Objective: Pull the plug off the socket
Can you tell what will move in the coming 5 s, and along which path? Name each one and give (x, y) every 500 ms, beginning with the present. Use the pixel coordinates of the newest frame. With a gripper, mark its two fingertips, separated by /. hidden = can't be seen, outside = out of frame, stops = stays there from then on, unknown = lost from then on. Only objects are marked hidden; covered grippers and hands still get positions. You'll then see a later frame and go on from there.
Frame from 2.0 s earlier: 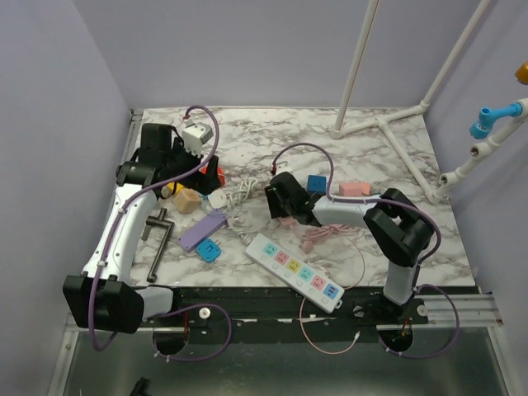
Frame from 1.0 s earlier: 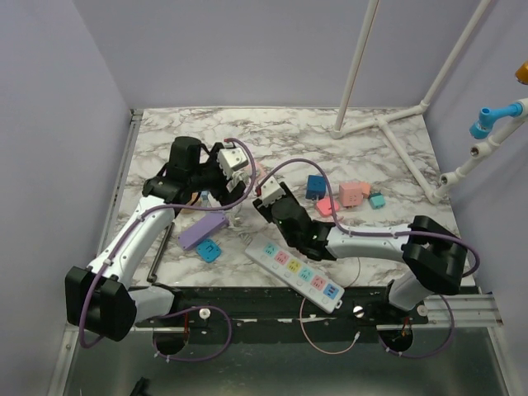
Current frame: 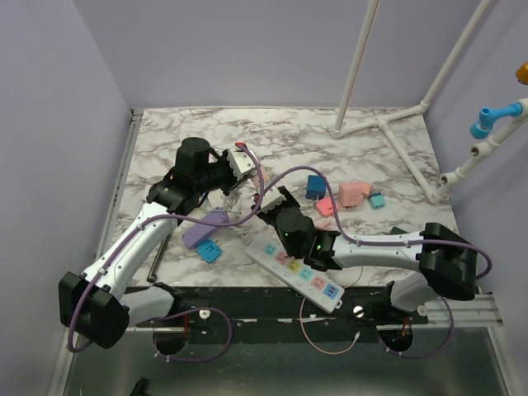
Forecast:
pink power strip: (270, 184) (271, 183) (270, 186) (264, 200) (262, 196) (262, 194) (259, 192) (256, 190) (254, 190) (267, 188) (286, 185)
white plug: (253, 168) (253, 168) (252, 168) (252, 171) (250, 171) (249, 170) (247, 170) (244, 169) (242, 168) (247, 172) (253, 171)
purple power strip: (205, 228) (210, 225) (207, 224) (201, 228) (203, 226) (206, 225) (206, 224) (201, 224) (198, 226) (210, 224) (227, 218)
robot's left gripper: (249, 170)/(250, 174) (244, 168)/(251, 184) (247, 172)/(249, 175) (245, 175)/(246, 179) (244, 173)/(245, 177) (244, 173)/(245, 177) (242, 171)/(244, 175) (236, 168)/(237, 172) (235, 171)/(237, 174) (237, 173)/(238, 176) (248, 180)/(249, 184)
robot's right gripper: (264, 196)/(277, 187) (265, 193)/(280, 184) (261, 195)/(282, 182) (272, 172)/(297, 159) (254, 204)/(266, 188) (248, 195)/(257, 187) (249, 188)/(253, 185) (245, 183)/(249, 181) (244, 185)/(249, 183) (245, 185)/(250, 184) (281, 181)/(288, 183)

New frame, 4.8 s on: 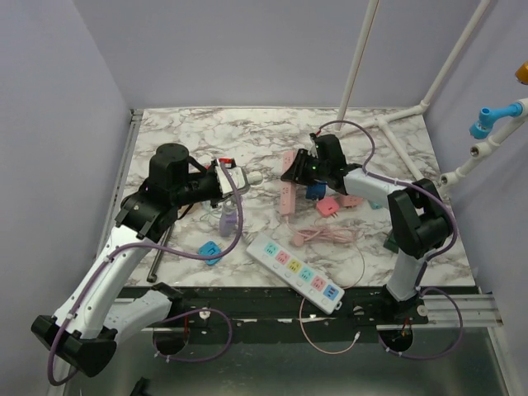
pink power strip: (288, 183) (284, 189) (280, 194) stops
white plug: (254, 177) (251, 163) (251, 146) (258, 117) (263, 96) (252, 115) (243, 128) (240, 131) stops
purple power strip: (229, 220) (224, 214) (224, 204) (240, 183) (251, 167) (244, 181) (241, 189) stops
robot's left gripper: (247, 179)/(248, 184) (247, 175)/(248, 180) (241, 150)/(243, 154) (252, 117)/(255, 121) (258, 101)/(261, 103) (248, 111)/(250, 113) (232, 121)/(235, 122) (219, 128)/(236, 136) (179, 107)/(208, 116) (153, 162)/(182, 164) (168, 180)/(194, 179)
robot's right gripper: (282, 178)/(288, 180) (280, 182)/(287, 183) (277, 174)/(294, 177) (289, 159)/(310, 163) (304, 170)/(326, 176) (307, 168)/(330, 175) (305, 171)/(329, 178) (306, 172)/(331, 178) (323, 155)/(348, 163) (356, 150)/(380, 164) (368, 168)/(393, 180)

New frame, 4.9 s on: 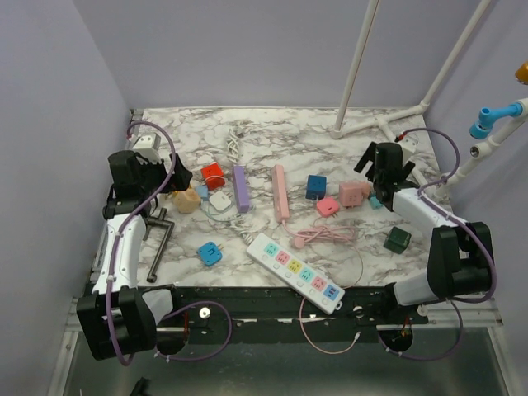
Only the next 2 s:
pink cube socket: (351, 194) (351, 194) (349, 193) (343, 187) (338, 181)
robot's left gripper: (165, 173)/(191, 173) (170, 179)/(195, 182) (170, 179)/(198, 184) (167, 175)/(196, 178) (167, 175)/(195, 178)
robot's right gripper: (365, 163)/(390, 177) (371, 176)/(396, 188) (371, 175)/(397, 186) (362, 179)/(389, 185) (363, 177)/(390, 184)

